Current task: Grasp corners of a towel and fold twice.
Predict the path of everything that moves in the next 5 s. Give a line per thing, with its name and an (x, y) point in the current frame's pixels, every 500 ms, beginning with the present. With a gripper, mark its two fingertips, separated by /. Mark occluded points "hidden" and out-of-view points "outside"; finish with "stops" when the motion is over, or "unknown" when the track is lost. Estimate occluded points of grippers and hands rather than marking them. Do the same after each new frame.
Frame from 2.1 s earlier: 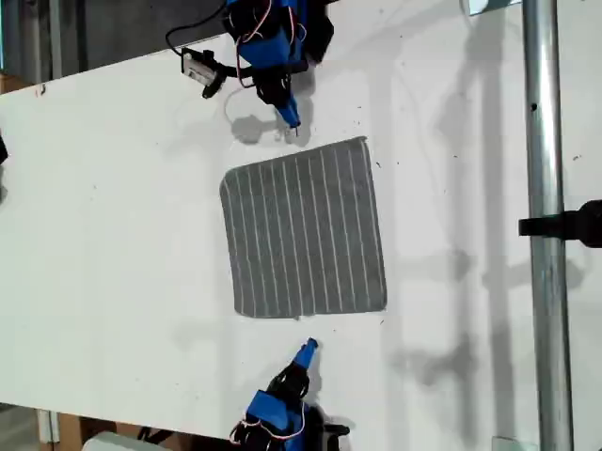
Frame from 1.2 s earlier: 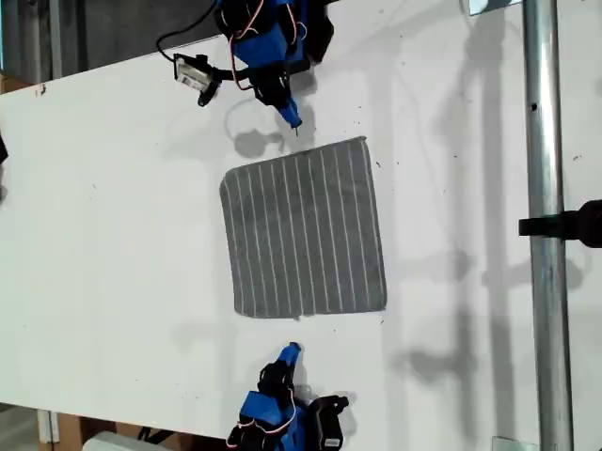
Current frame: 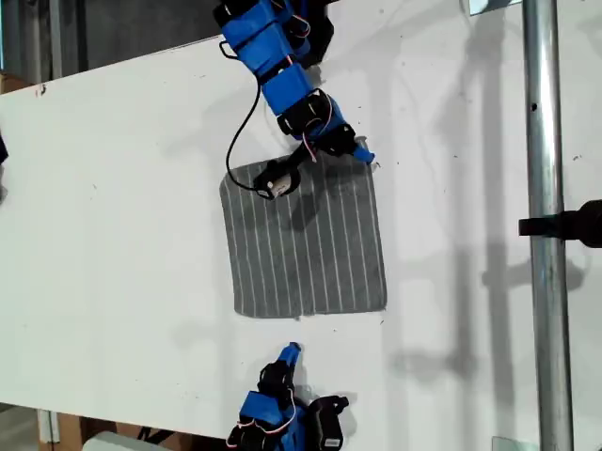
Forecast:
gray striped towel: (304, 232) (304, 232) (305, 233) (305, 233) (305, 233) (305, 233) (301, 234) (308, 235) (307, 236) (292, 236) (278, 237)
robot's left gripper: (296, 345)/(296, 345) (296, 345)/(296, 345) (295, 346)/(295, 346) (312, 334)/(313, 333) (342, 308)/(362, 291) (363, 306)/(385, 289) (369, 303)/(379, 294) (361, 308)/(362, 308) (338, 314)/(339, 313) (257, 299)/(258, 298) (254, 307)/(254, 306)
robot's right gripper: (342, 142)/(321, 123) (344, 144)/(328, 129) (344, 151)/(344, 151) (345, 154)/(345, 153) (345, 154)/(345, 154) (345, 154)/(345, 153) (345, 154)/(345, 153) (352, 157)/(351, 157) (332, 165)/(331, 165) (247, 173)/(246, 172) (253, 173)/(253, 173)

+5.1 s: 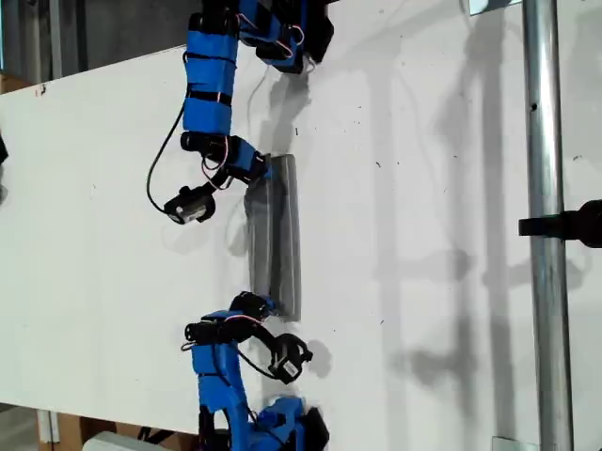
gray striped towel: (274, 237) (280, 234) (283, 233) (283, 233) (283, 233) (281, 241) (285, 200) (289, 197) (293, 199) stops
robot's left gripper: (267, 308)/(268, 307) (293, 318)/(298, 311) (290, 339)/(301, 319) (309, 350)/(316, 328) (307, 346)/(308, 338) (307, 345)/(308, 337) (308, 345)/(309, 337) (308, 345)/(309, 337) (308, 345)/(310, 338) (310, 346)/(310, 338) (309, 347)/(313, 342)
robot's right gripper: (268, 170)/(268, 169) (287, 151)/(285, 148) (285, 127)/(268, 106) (270, 132)/(264, 101) (276, 143)/(275, 112) (279, 173)/(277, 153) (278, 145)/(278, 144) (288, 133)/(288, 133) (286, 211)/(285, 207) (268, 211)/(263, 185) (283, 126)/(283, 126)

